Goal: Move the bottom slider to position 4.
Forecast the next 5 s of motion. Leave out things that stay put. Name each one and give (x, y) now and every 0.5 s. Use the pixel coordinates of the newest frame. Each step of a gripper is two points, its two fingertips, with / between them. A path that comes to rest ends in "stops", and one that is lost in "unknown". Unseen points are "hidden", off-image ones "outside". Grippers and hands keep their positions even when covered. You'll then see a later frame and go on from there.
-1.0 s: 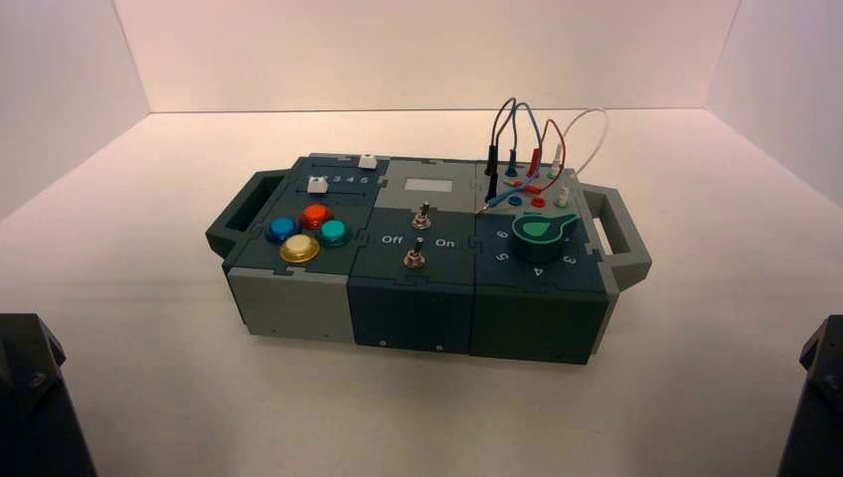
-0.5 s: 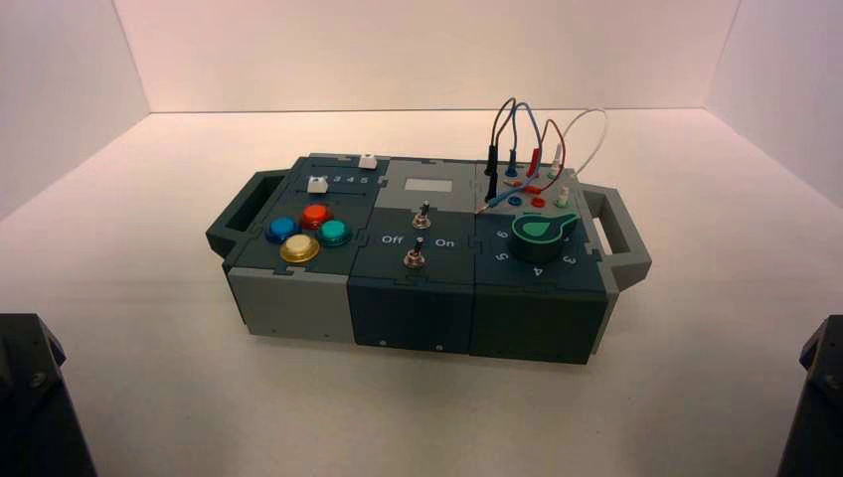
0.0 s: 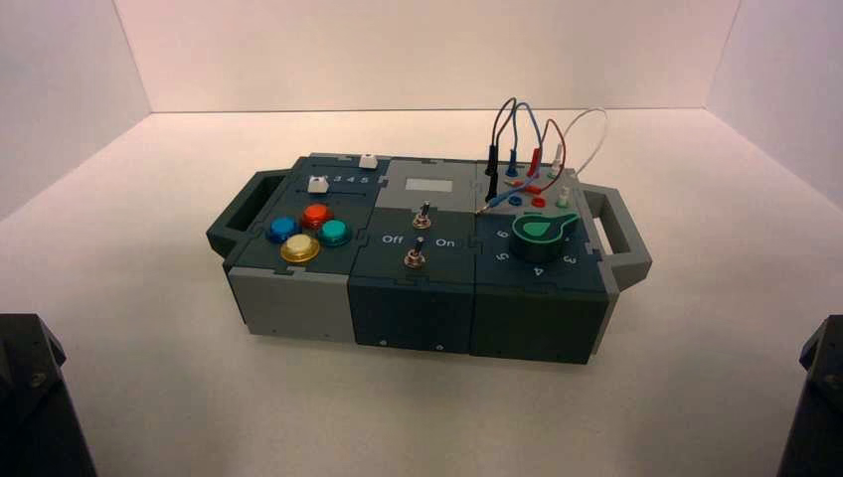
white slider knob: (317, 184) (317, 184) (317, 184) (317, 184) (317, 184) (322, 185) (329, 185) (337, 186) (342, 186) stops
robot's left gripper: outside (180, 28)/(181, 28) (253, 110)/(253, 110) (271, 148)/(271, 148) (303, 170)/(304, 170) (309, 171)/(309, 171) (319, 180)/(320, 180) (331, 185)/(331, 185) (336, 189)/(336, 189) (338, 189)/(338, 189) (334, 145)/(334, 145)

